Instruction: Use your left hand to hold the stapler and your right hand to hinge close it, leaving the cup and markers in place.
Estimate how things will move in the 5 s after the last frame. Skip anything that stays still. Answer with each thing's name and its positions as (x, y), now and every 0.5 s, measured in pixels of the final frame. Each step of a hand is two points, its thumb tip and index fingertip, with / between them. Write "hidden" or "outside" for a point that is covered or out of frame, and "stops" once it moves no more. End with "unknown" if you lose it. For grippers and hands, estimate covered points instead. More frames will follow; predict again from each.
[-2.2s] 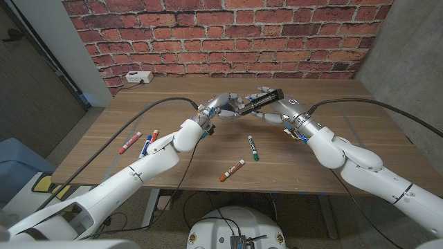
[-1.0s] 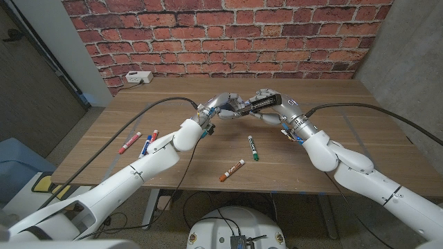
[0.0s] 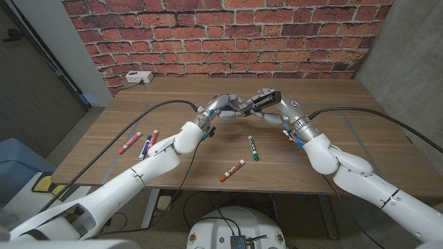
black stapler: (262, 103) (267, 104) (271, 104) (274, 102) (276, 101) (278, 100) stops
left robot hand: (243, 114)/(247, 104) (244, 111)/(244, 96) (246, 111)/(244, 93) (246, 110)/(244, 92) (247, 108)/(242, 89) (249, 107)/(243, 87) (253, 106)/(250, 84) (258, 104)/(257, 81) (262, 103)/(265, 77) (267, 102)/(273, 74) (270, 101)/(278, 74)
right robot hand: (251, 111)/(251, 99) (253, 111)/(252, 100) (255, 111)/(254, 100) (258, 109)/(256, 99) (260, 109)/(258, 99) (262, 108)/(261, 98) stops

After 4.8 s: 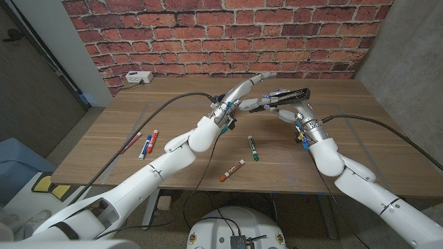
left robot hand: (269, 101)/(277, 74) (272, 100)/(281, 75) (275, 100)/(286, 77) (278, 100)/(290, 79) (281, 100)/(294, 79) (285, 100)/(298, 78) (286, 101)/(300, 80) (287, 102)/(301, 82) (286, 102)/(298, 83) (285, 102)/(294, 85) (284, 102)/(292, 86)

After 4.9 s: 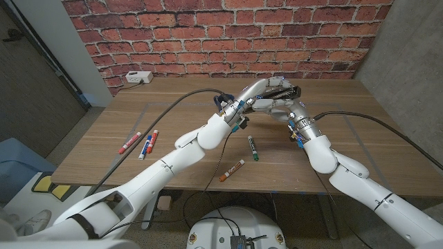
black stapler: (273, 99) (274, 98) (274, 98) (275, 98) (276, 97) (276, 95) (276, 93) (274, 91) (273, 89) stops
left robot hand: (284, 102)/(292, 86) (284, 100)/(291, 85) (284, 98)/(291, 83) (284, 97)/(289, 81) (283, 95)/(287, 78) (280, 91)/(282, 74) (277, 91)/(278, 73) (272, 88)/(267, 70) (268, 86)/(260, 70) (263, 89)/(255, 73) (260, 92)/(251, 77)
right robot hand: (260, 108)/(261, 95) (262, 108)/(264, 95) (263, 108)/(268, 95) (266, 108)/(273, 95) (269, 107)/(280, 94) (272, 106)/(282, 93) (274, 104)/(284, 92) (275, 102)/(285, 90) (277, 100)/(286, 87) (278, 98)/(286, 84) (279, 96)/(285, 83)

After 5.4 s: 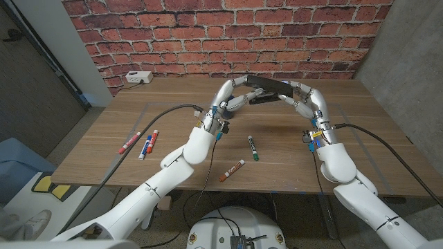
black stapler: (269, 90) (271, 88) (272, 87) (274, 85) (277, 83) (278, 81) (276, 82) (275, 83) stops
left robot hand: (257, 93)/(248, 80) (250, 93)/(248, 81) (252, 91)/(249, 75) (249, 89)/(244, 72) (246, 86)/(237, 69) (245, 83)/(234, 68) (245, 78)/(236, 68) (243, 73)/(235, 67) (239, 74)/(234, 68) (236, 76)/(234, 69) (238, 77)/(237, 71)
right robot hand: (279, 95)/(284, 82) (280, 93)/(286, 81) (281, 93)/(288, 81) (284, 91)/(290, 79) (287, 89)/(293, 77) (288, 88)/(294, 76) (287, 88)/(292, 76) (286, 89)/(290, 76) stops

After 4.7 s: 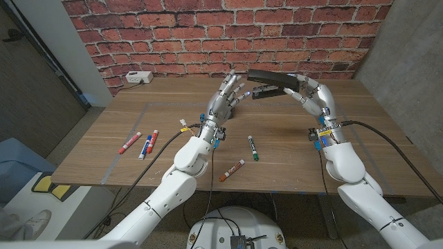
black stapler: (273, 83) (272, 83) (271, 84) (267, 84) (264, 84) (264, 84) (265, 85) (265, 88) (264, 90) stops
left robot hand: (237, 76)/(234, 70) (239, 77)/(239, 72) (239, 77)/(241, 75) (236, 78)/(241, 77) (236, 78)/(239, 80) (235, 77)/(238, 84) (231, 77)/(239, 84) (231, 77)/(240, 84) (231, 76)/(243, 81) stops
right robot hand: (284, 90)/(288, 75) (284, 90)/(287, 75) (283, 90)/(286, 75) (280, 90)/(283, 74) (276, 90)/(280, 74) (276, 90)/(279, 74) (278, 91)/(280, 76) (278, 94)/(280, 80) (277, 96)/(279, 81) stops

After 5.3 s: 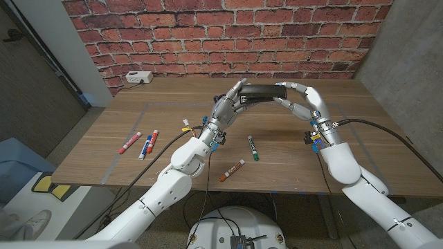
black stapler: (262, 93) (262, 93) (262, 94) (261, 95) (258, 96) (254, 96) stops
left robot hand: (241, 82)/(246, 79) (243, 83)/(246, 80) (244, 85)/(247, 81) (242, 85)/(246, 82) (238, 85)/(244, 83) (234, 85)/(241, 83) (232, 85)/(240, 84) (231, 85)/(239, 84) (232, 87)/(239, 85) (234, 88)/(240, 85) (238, 90)/(240, 86)
right robot hand: (273, 98)/(276, 84) (274, 98)/(276, 84) (274, 99)/(276, 84) (273, 99)/(274, 84) (270, 99)/(270, 84) (266, 101)/(266, 85) (265, 102)/(265, 87) stops

